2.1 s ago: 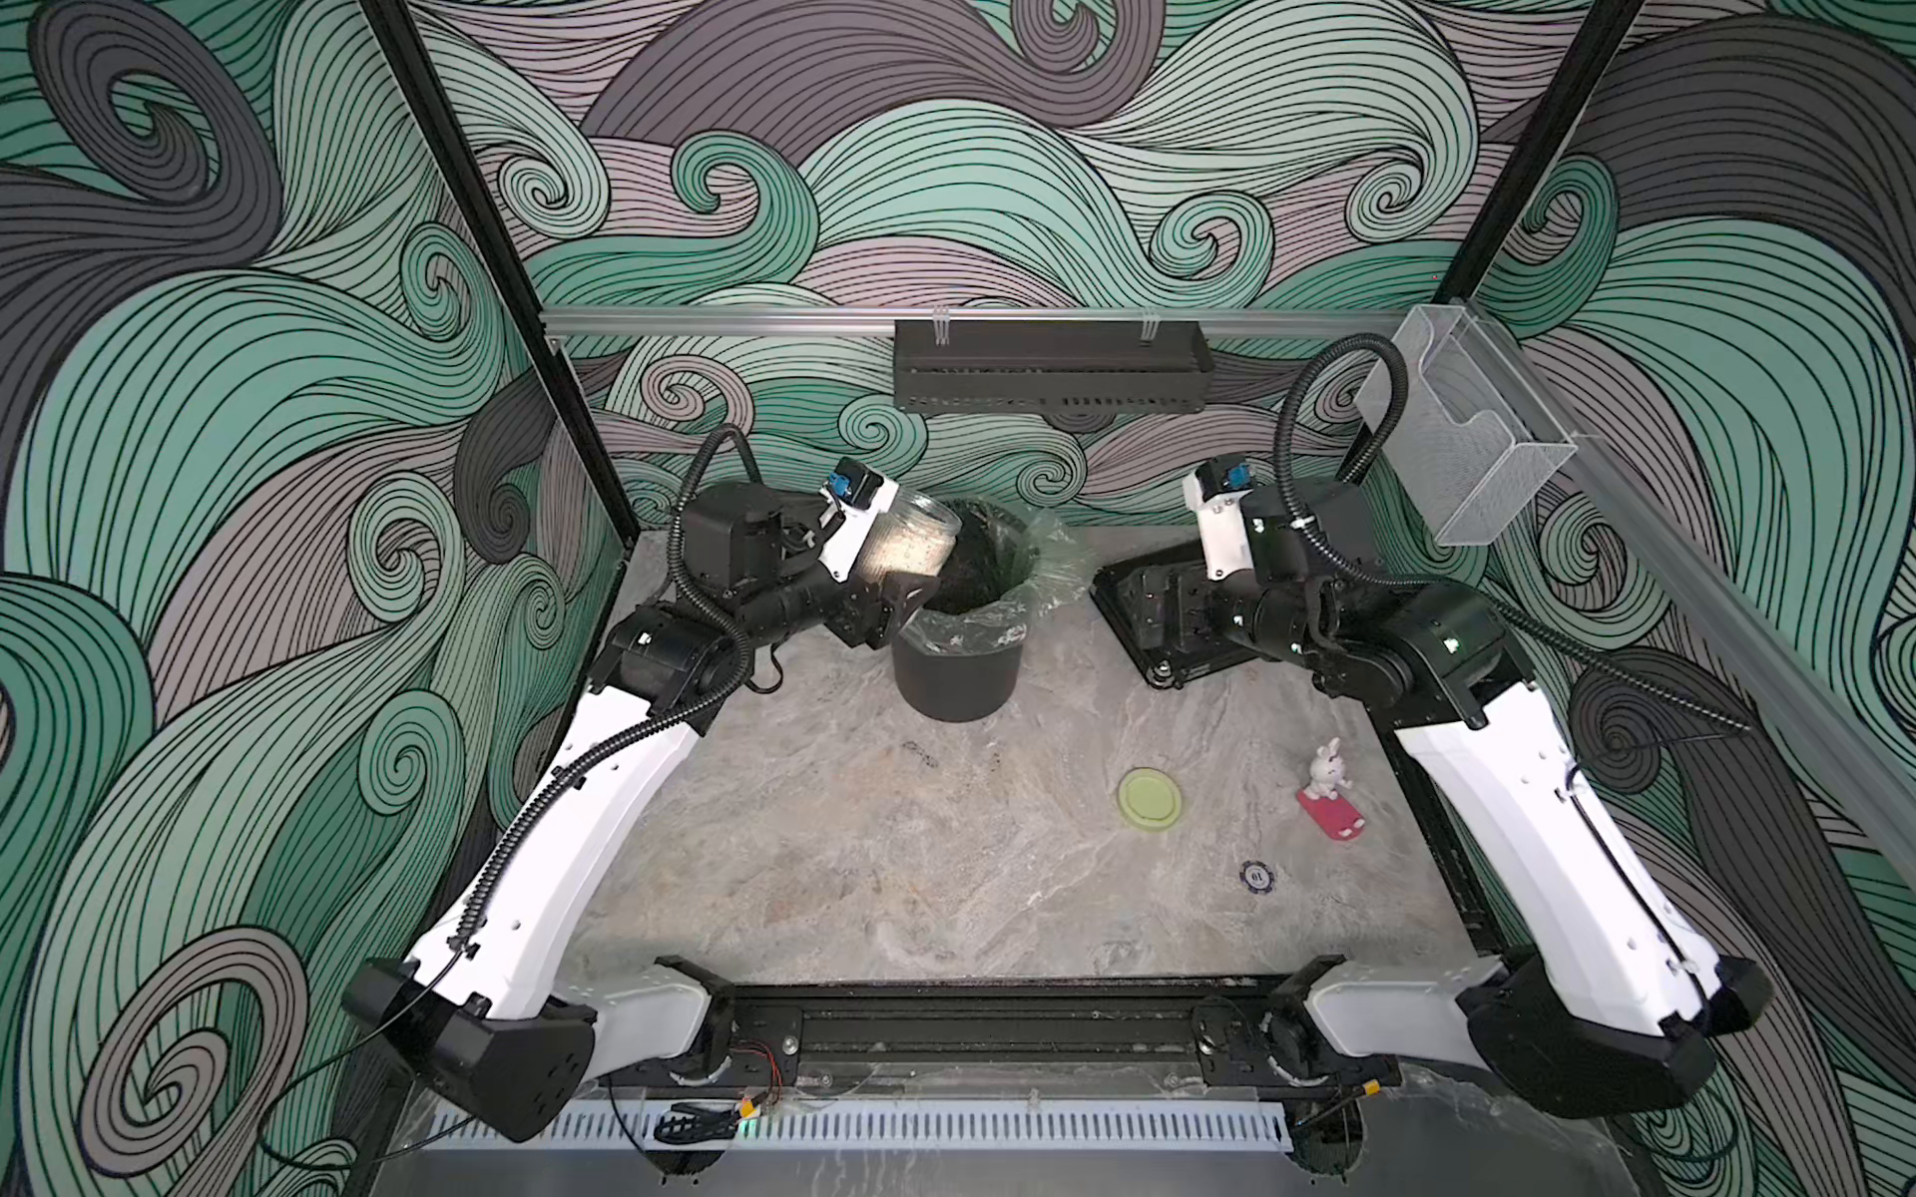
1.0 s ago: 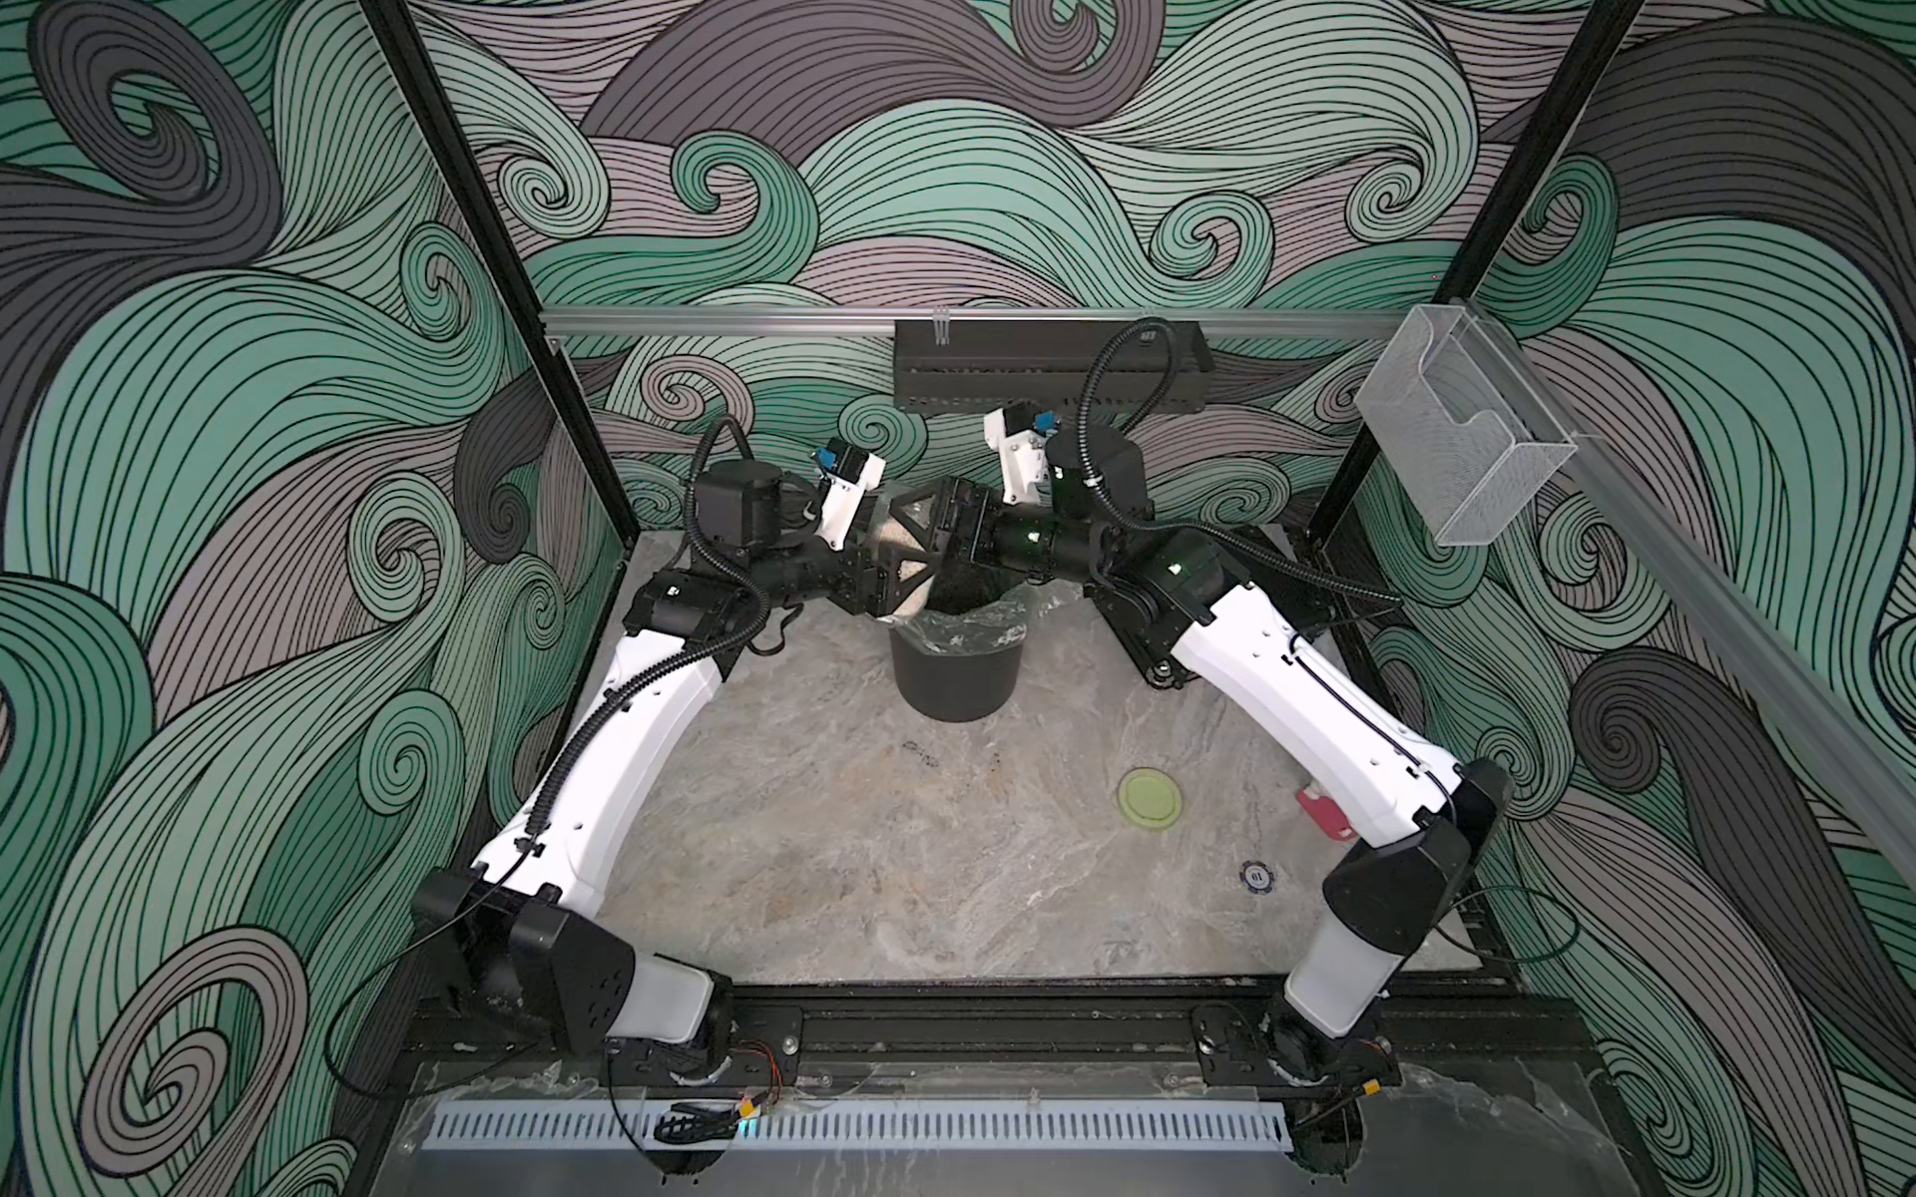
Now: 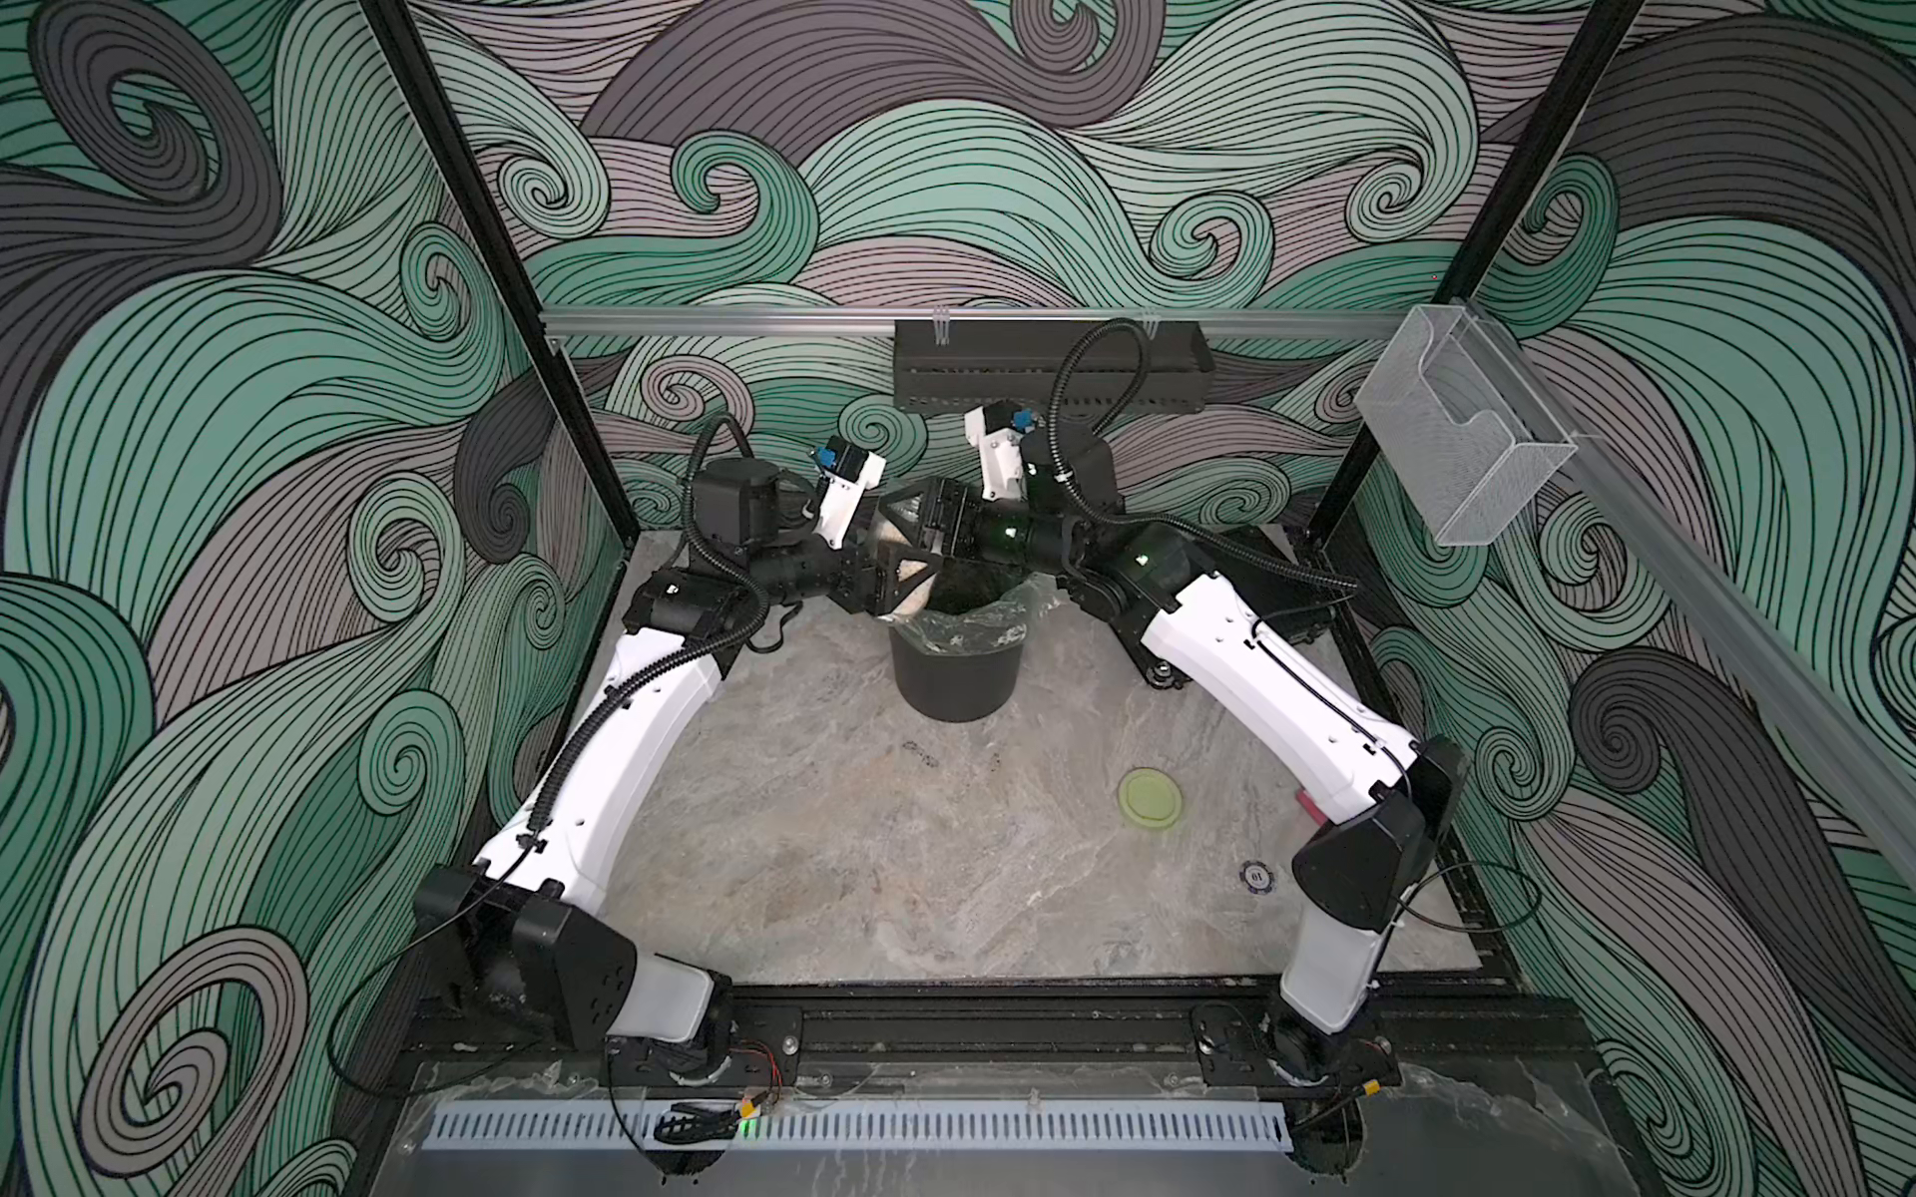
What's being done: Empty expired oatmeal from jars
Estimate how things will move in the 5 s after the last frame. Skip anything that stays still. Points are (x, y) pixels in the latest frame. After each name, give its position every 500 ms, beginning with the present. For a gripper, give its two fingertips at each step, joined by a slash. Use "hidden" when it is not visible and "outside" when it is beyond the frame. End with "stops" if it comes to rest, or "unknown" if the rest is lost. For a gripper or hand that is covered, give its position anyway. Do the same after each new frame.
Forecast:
robot's left gripper: (891, 534)/(937, 562) (884, 526)/(929, 557) (872, 517)/(927, 564) (855, 515)/(913, 575) (838, 520)/(889, 585) (838, 522)/(884, 583) (845, 524)/(886, 579) (863, 517)/(897, 570) (868, 517)/(899, 563) stops
robot's right gripper: (886, 504)/(935, 516) (885, 490)/(931, 510) (903, 503)/(945, 533) (917, 495)/(951, 535) (934, 487)/(959, 532) (932, 475)/(950, 524) (926, 475)/(943, 525) (918, 476)/(934, 525) (916, 473)/(930, 524) (926, 487)/(941, 538) (935, 490)/(947, 542)

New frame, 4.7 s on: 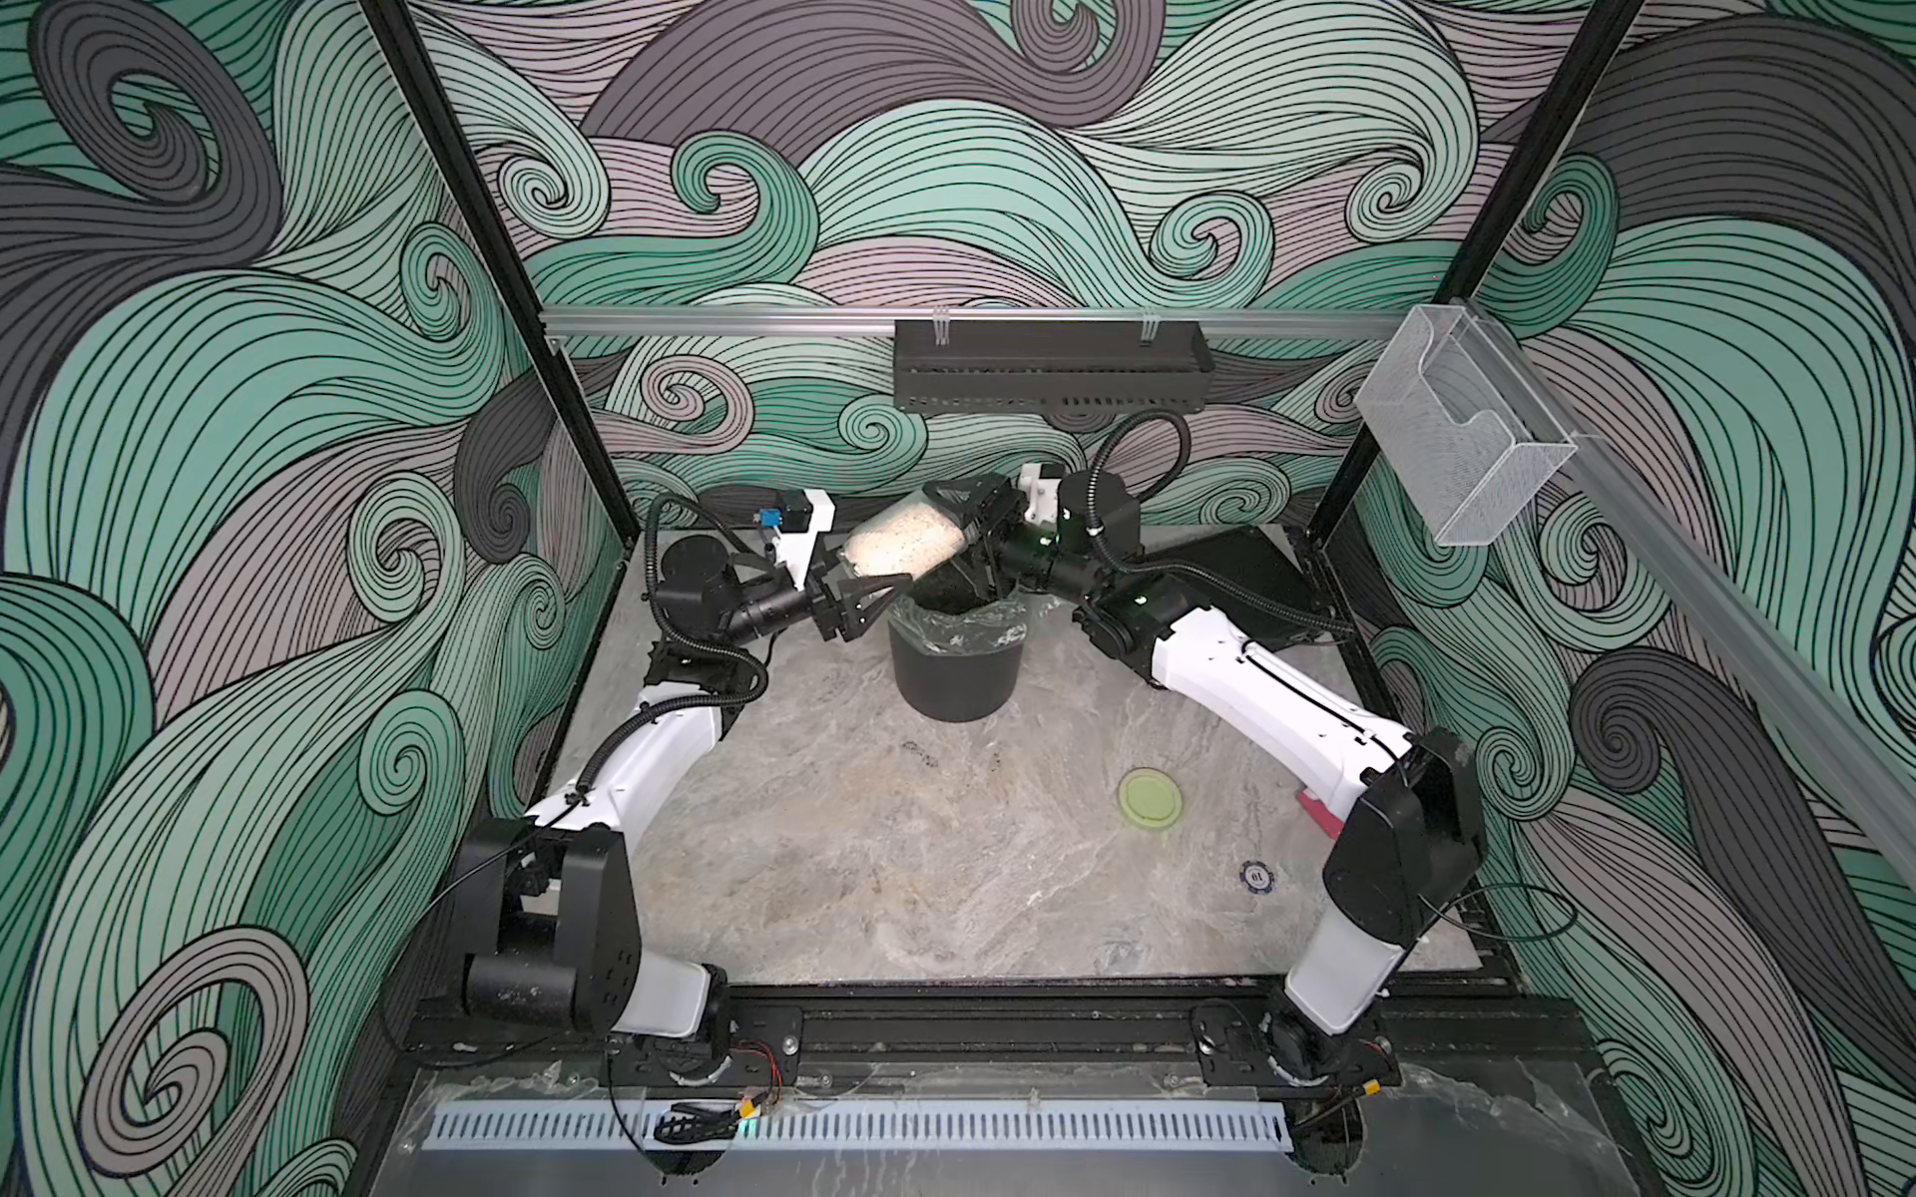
clear oatmeal jar: (907, 539) (907, 537) (870, 523) (883, 516) (902, 528) (907, 536) (907, 536) (907, 533) (909, 530) (919, 523) (940, 510)
robot's left gripper: (873, 529)/(904, 574) (873, 526)/(907, 569) (833, 507)/(879, 542) (851, 491)/(894, 529) (872, 507)/(912, 541) (878, 515)/(917, 548) (880, 513)/(919, 546) (878, 508)/(918, 540) (878, 505)/(919, 537) (876, 494)/(921, 529) (878, 485)/(930, 528)
robot's right gripper: (929, 489)/(943, 540) (937, 490)/(950, 546) (949, 485)/(963, 544) (961, 499)/(1018, 506) (965, 603)/(1000, 521) (921, 584)/(947, 498) (904, 573)/(925, 504) (904, 565)/(927, 502) (902, 563)/(930, 504) (901, 555)/(932, 498) (935, 543)/(972, 493)

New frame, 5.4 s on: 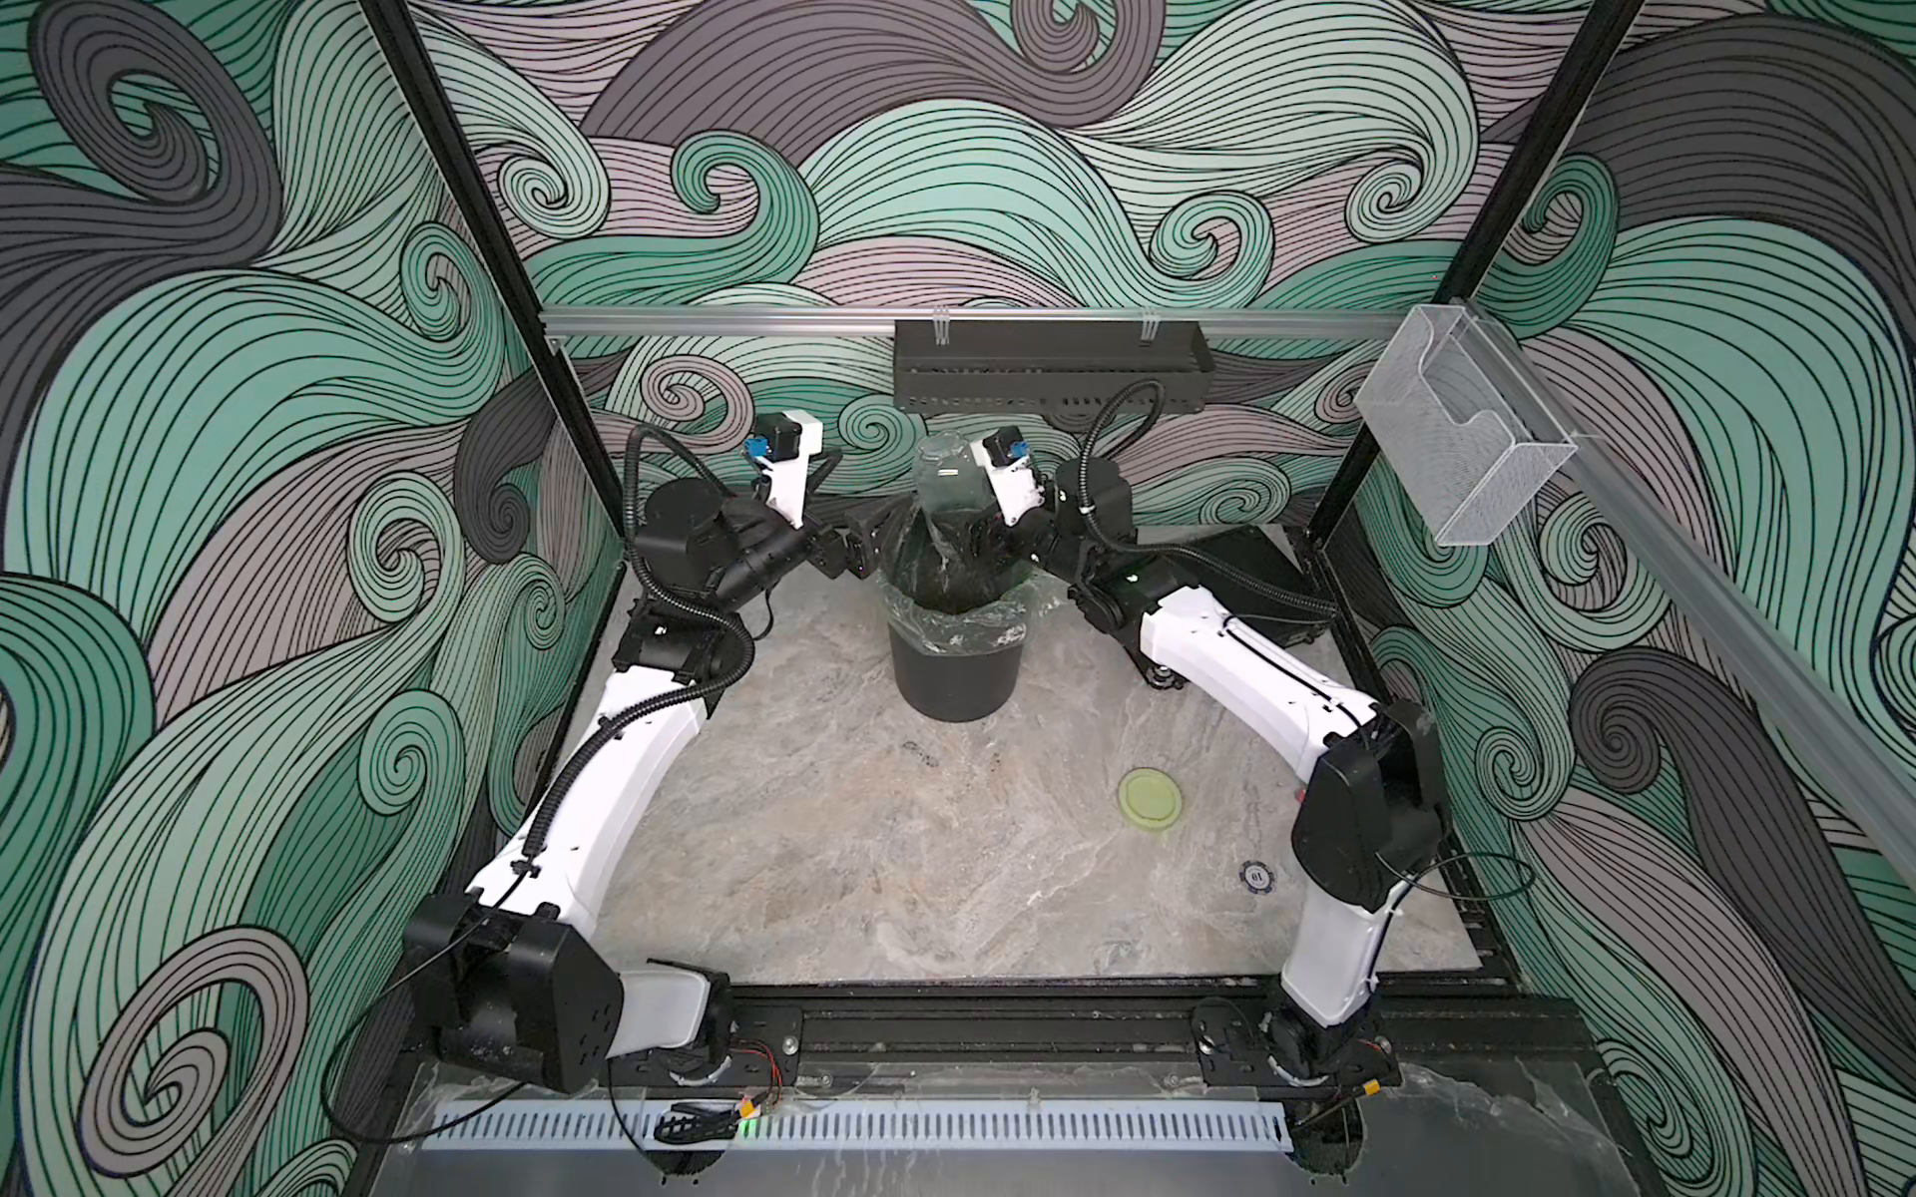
clear oatmeal jar: (958, 500) (970, 508) (964, 512) (940, 525) (932, 526) (922, 518) (911, 507) (887, 479) (877, 457) stops
robot's left gripper: (841, 454)/(907, 496) (824, 455)/(893, 495) (824, 465)/(892, 504) (852, 479)/(911, 515) (899, 478)/(946, 511) (915, 481)/(954, 509) (900, 471)/(945, 493) (848, 456)/(887, 439) (843, 418)/(858, 399) stops
robot's right gripper: (939, 513)/(985, 482) (948, 498)/(992, 479) (945, 533)/(988, 499) (940, 547)/(983, 510) (921, 557)/(961, 514) (913, 557)/(952, 511) (959, 563)/(1019, 506) (1028, 481)/(1085, 492) (1024, 414)/(1026, 486) (961, 396)/(958, 449) (962, 407)/(959, 454)

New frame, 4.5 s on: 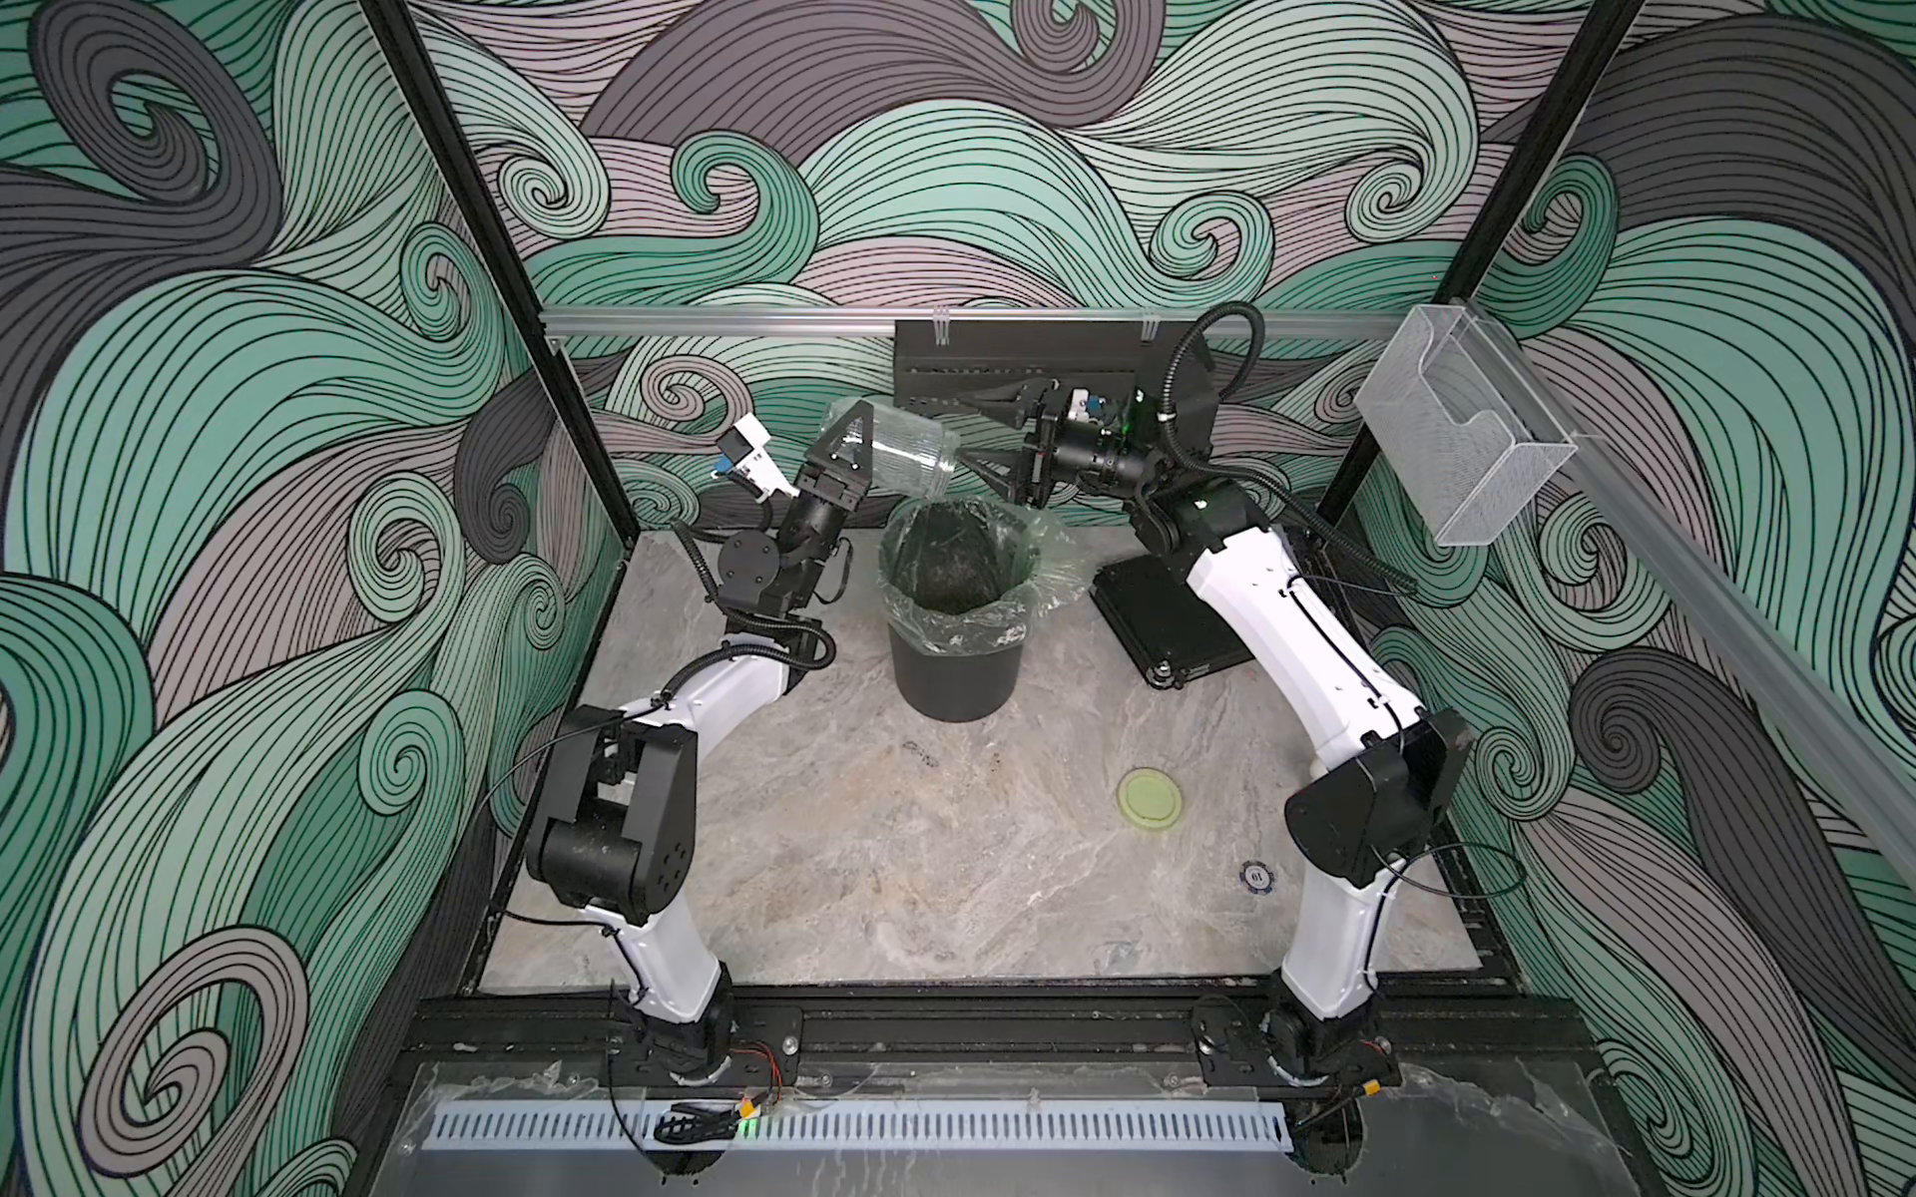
clear oatmeal jar: (892, 449) (888, 447) (886, 446) (889, 440) (907, 452) (991, 458) (1093, 520) (1212, 679) (1161, 763) (1117, 751) (1100, 758)
robot's left gripper: (860, 420)/(868, 406) (858, 418)/(864, 404) (855, 416)/(859, 402) (849, 417)/(853, 400) (843, 432)/(851, 414) (809, 446)/(829, 431) (811, 492)/(873, 484) (856, 616)/(922, 646) (878, 739)/(933, 790) (896, 755)/(942, 816) (899, 757)/(945, 817)
robot's right gripper: (961, 396)/(958, 449) (962, 407)/(959, 454) (921, 404)/(918, 423) (918, 396)/(916, 406) (928, 405)/(926, 414) (1014, 417)/(1014, 426) (1115, 477)/(1119, 483) (1182, 677)/(1190, 678) (1118, 775)/(1127, 775) (1080, 758)/(1088, 758) (1064, 763)/(1072, 763)

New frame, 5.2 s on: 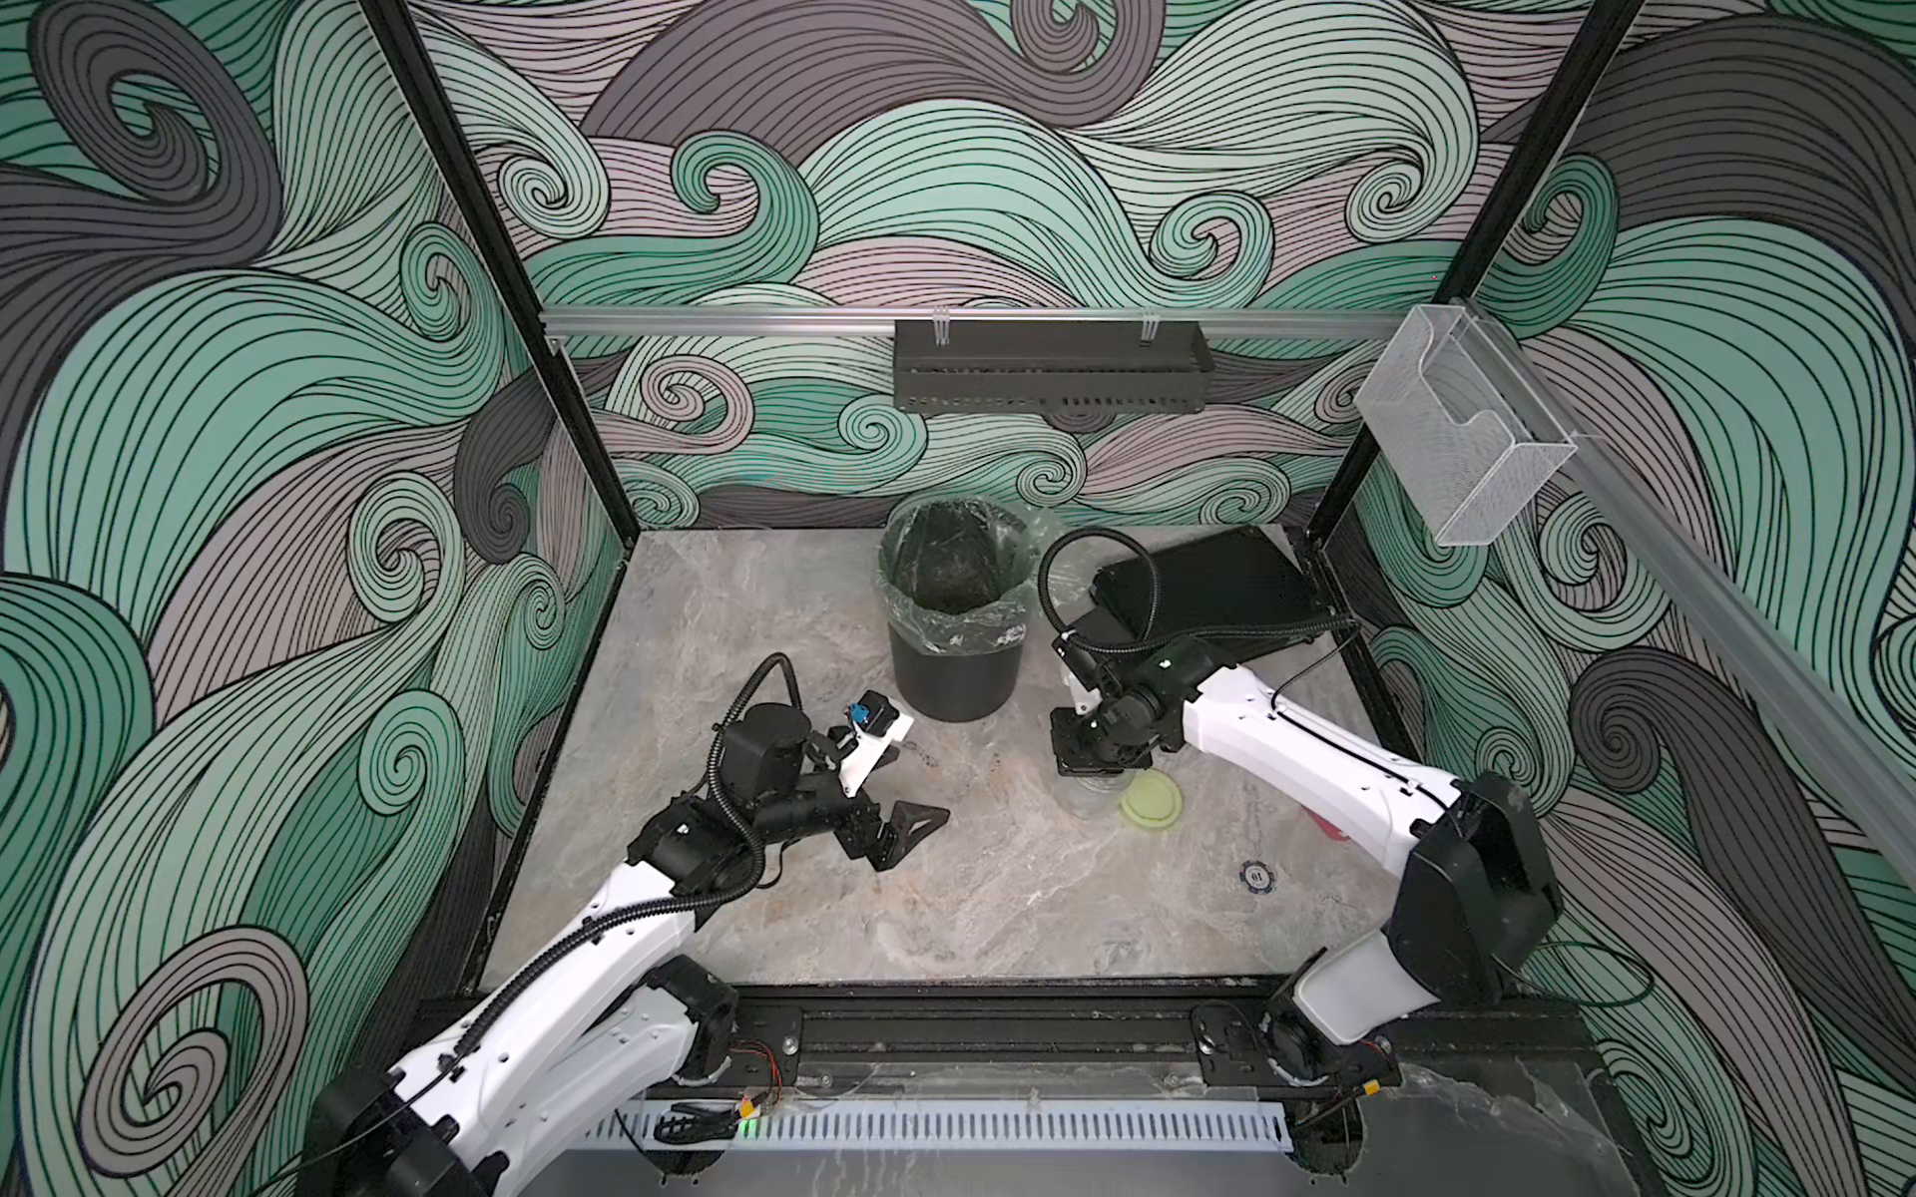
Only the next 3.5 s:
robot's left gripper: (900, 756)/(946, 816) (900, 757)/(946, 817) (900, 757)/(946, 817) (881, 742)/(936, 796) (771, 652)/(850, 673) (706, 698)/(783, 699) (701, 709)/(775, 704) (694, 694)/(766, 685)
robot's right gripper: (1064, 765)/(1071, 765) (1061, 770)/(1072, 770) (1061, 767)/(1087, 765) (1077, 730)/(1135, 728) (1166, 688)/(1252, 681) (1214, 698)/(1295, 708) (1198, 693)/(1274, 701) (1199, 678)/(1274, 685)

